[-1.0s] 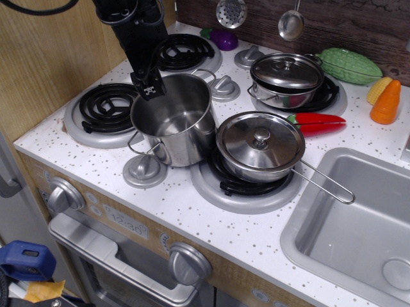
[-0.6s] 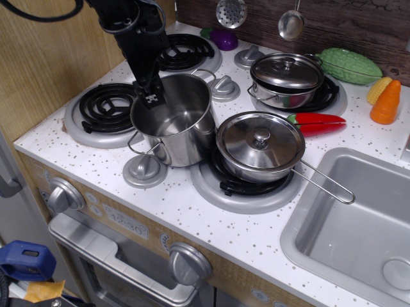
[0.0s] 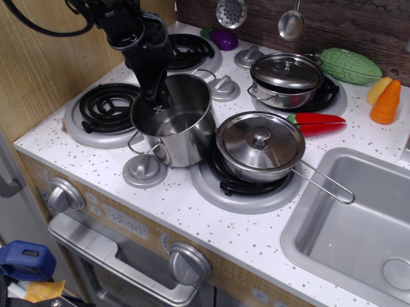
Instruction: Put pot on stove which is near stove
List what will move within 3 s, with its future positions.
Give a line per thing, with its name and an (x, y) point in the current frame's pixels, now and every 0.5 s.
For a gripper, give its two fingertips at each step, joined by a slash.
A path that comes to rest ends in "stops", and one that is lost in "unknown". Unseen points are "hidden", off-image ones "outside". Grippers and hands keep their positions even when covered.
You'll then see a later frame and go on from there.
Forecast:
tall open steel pot: (176, 120) (165, 110) (147, 90) (126, 76) (113, 67) (109, 78) (113, 81)
black robot gripper: (162, 111)/(151, 100) (151, 95)/(148, 90) (139, 69)/(136, 65) (119, 56)/(118, 52) (104, 49)/(104, 45) (99, 60)/(98, 57) (102, 66)/(101, 54)

